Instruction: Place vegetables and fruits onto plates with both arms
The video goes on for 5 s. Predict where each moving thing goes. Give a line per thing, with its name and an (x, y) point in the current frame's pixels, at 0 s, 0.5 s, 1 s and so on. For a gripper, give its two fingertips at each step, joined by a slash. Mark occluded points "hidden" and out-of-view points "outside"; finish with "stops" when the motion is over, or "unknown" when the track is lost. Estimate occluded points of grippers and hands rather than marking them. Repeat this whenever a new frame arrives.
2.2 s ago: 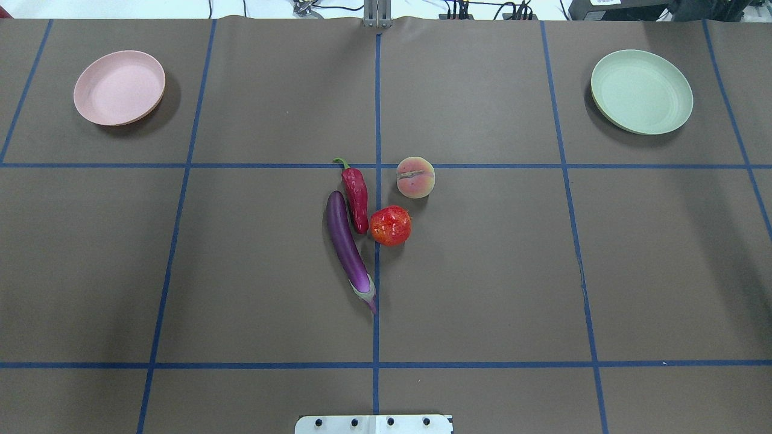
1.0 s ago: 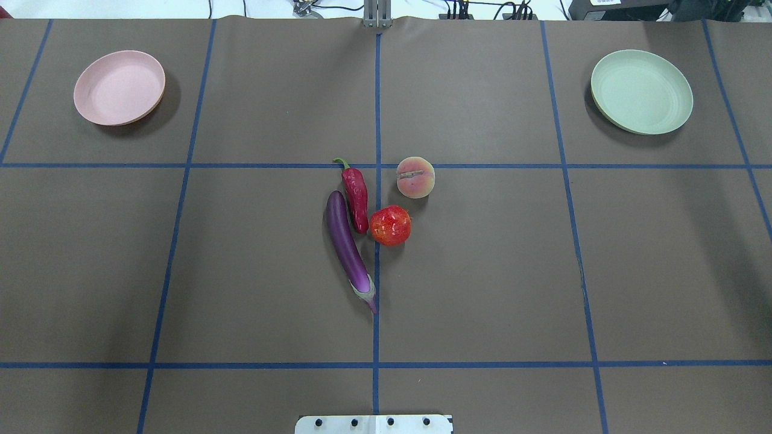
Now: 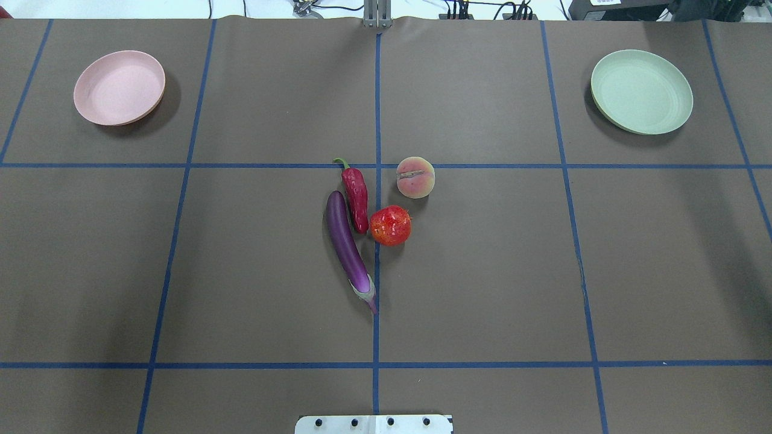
purple eggplant: (349, 250) (349, 250) (349, 250) (349, 250) (349, 250) (349, 250) (349, 250) (349, 250) (349, 250) (337, 244) (249, 223)
robot's left gripper: outside outside (59, 177)/(101, 161) (199, 204)/(243, 187) (274, 211)/(317, 197) (304, 226)/(347, 215) (315, 248)/(357, 239) (323, 256)/(362, 248) (328, 256)/(362, 249) (339, 249)/(358, 245) (248, 229)/(268, 226)
robot's right gripper: outside outside outside (740, 160)/outside (719, 150)/(758, 141) (713, 149)/(752, 141) stops

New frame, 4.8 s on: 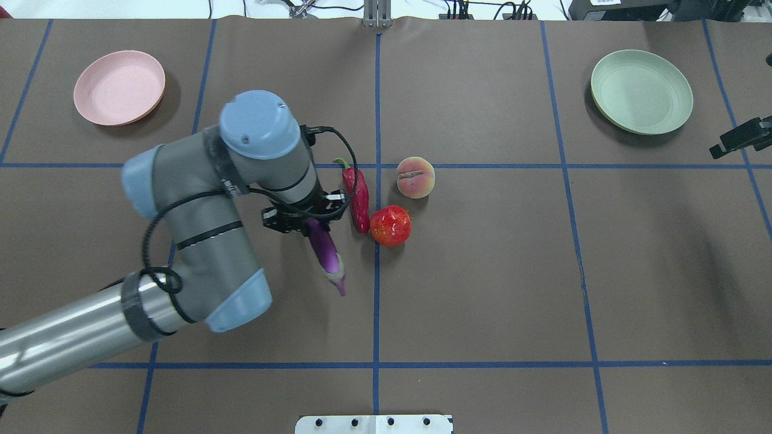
purple eggplant: (320, 235) (144, 205) (11, 125) (31, 77) (95, 77) (109, 85) (103, 88) stops
robot's left gripper: (306, 233)/(324, 229) (140, 209)/(162, 209) outside/(9, 148) (16, 81)/(35, 83) (88, 77)/(105, 78) (101, 90)/(117, 91) (101, 82)/(124, 84) (126, 64)/(169, 58) (243, 125)/(285, 108) (326, 190)/(367, 173) (345, 196)/(384, 181)
robot's right gripper: (714, 154)/(752, 146) (705, 146)/(744, 139) (677, 143)/(715, 135) (667, 143)/(704, 134) (661, 148)/(697, 139) (659, 147)/(695, 137) (657, 146)/(694, 136) (637, 132)/(675, 124) (582, 116)/(624, 114) (560, 120)/(603, 119) (557, 122)/(599, 120)

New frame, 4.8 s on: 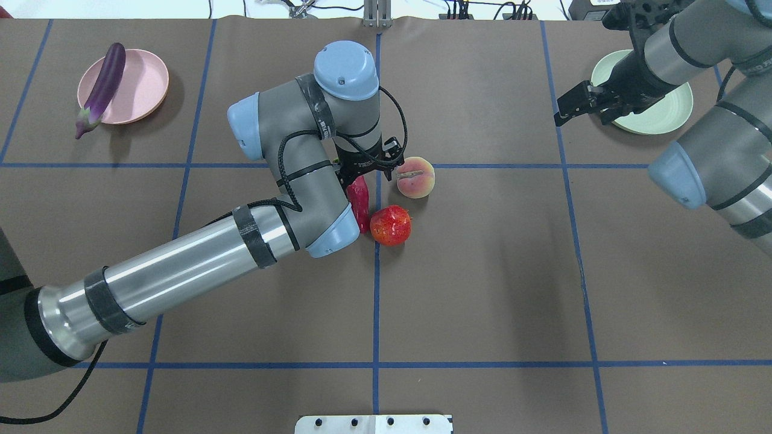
red chili pepper: (356, 197) (357, 197) (349, 172) (340, 147) (247, 109) (146, 71) (101, 53) (112, 62) (126, 73) (136, 76) (145, 78)
red pomegranate: (390, 225) (390, 225) (402, 230) (414, 235) (410, 235) stops
robot's left gripper: (345, 195)/(385, 179) (343, 201)/(380, 187) (352, 206)/(375, 198) (342, 162)/(354, 157) (218, 108)/(231, 106) (111, 63)/(126, 62) (91, 54)/(106, 55) (113, 70)/(127, 70) (118, 79)/(131, 80) (115, 81)/(138, 83) (105, 80)/(149, 83)
robot's right gripper: (557, 122)/(599, 120) (557, 122)/(599, 120) (557, 123)/(599, 121) (554, 125)/(596, 124) (498, 134)/(542, 137) (440, 139)/(485, 144) (410, 151)/(453, 155) (406, 159)/(449, 163) (404, 161)/(447, 165) (399, 163)/(441, 167) (396, 166)/(438, 171)

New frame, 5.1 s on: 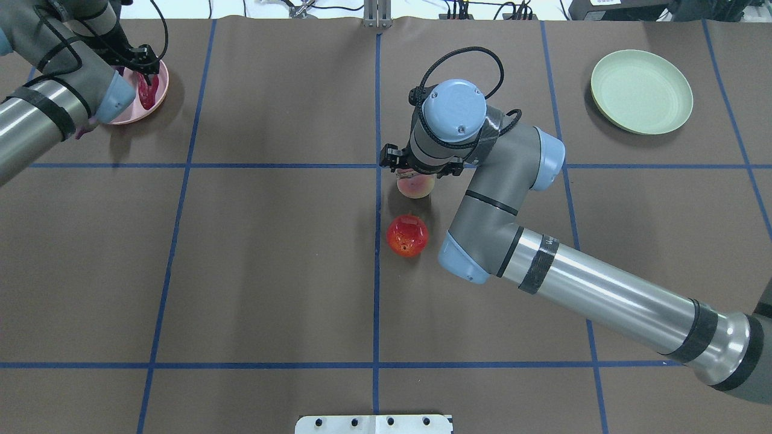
pink peach: (415, 177) (416, 174) (437, 150) (513, 103) (610, 84) (644, 92) (669, 101) (655, 111) (652, 113) hidden hidden
robot's left gripper: (105, 81)/(149, 84) (107, 80)/(152, 83) (134, 72)/(178, 72) (151, 81)/(195, 77) (129, 100)/(174, 96) (71, 146)/(119, 141) (49, 162)/(98, 157) (47, 163)/(97, 158) (47, 163)/(97, 159) (45, 163)/(94, 159) (40, 167)/(90, 163)
robot's right gripper: (396, 168)/(437, 173) (398, 171)/(433, 176) (413, 141)/(449, 149) (494, 89)/(530, 97) (599, 75)/(636, 77) (660, 82)/(697, 81) (648, 100)/(683, 98) (633, 109)/(672, 106) (613, 87)/(655, 86) (528, 96)/(571, 100) (426, 160)/(471, 167)

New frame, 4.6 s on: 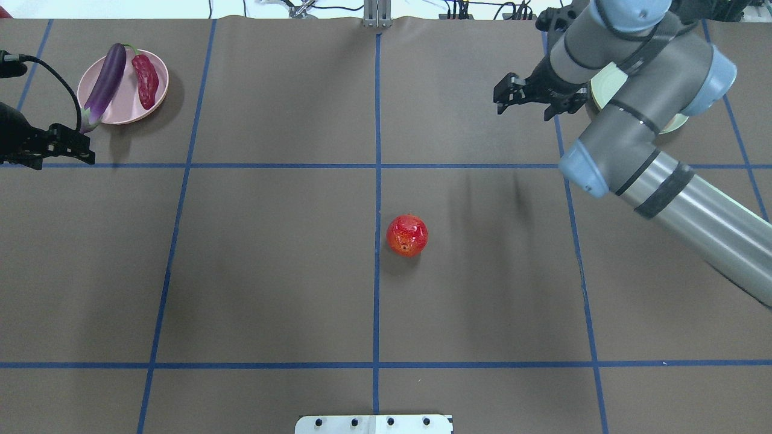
red pomegranate: (407, 236) (407, 236) (407, 236) (407, 236) (405, 232) (420, 205) (504, 110) (591, 66) (643, 67) (649, 75) (632, 80)
robot's right gripper: (498, 112)/(541, 118) (411, 173)/(457, 180) (388, 214)/(434, 217) (386, 230)/(431, 232) (387, 233)/(424, 234) (395, 202)/(434, 206) (485, 102)/(526, 107) (574, 63)/(612, 65) (628, 66)/(665, 67) (634, 72)/(669, 73) (630, 66)/(672, 67)

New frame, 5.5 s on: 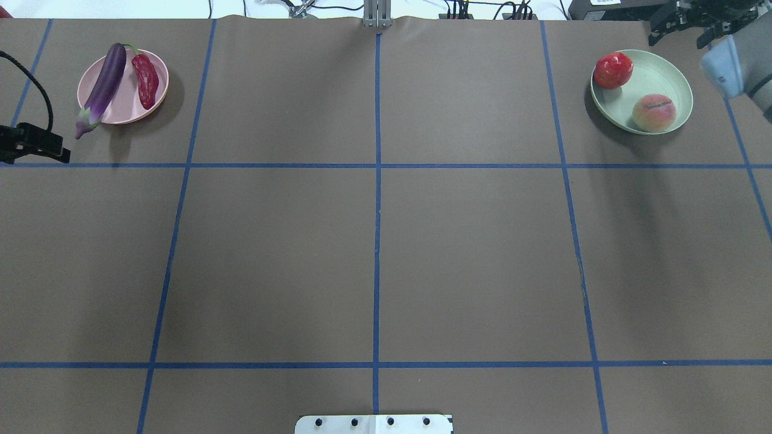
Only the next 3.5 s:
robot's left gripper: (12, 158)/(63, 158) outside outside outside outside outside stops
robot's right gripper: (654, 45)/(698, 48) (724, 106)/(770, 110) outside outside outside outside outside outside

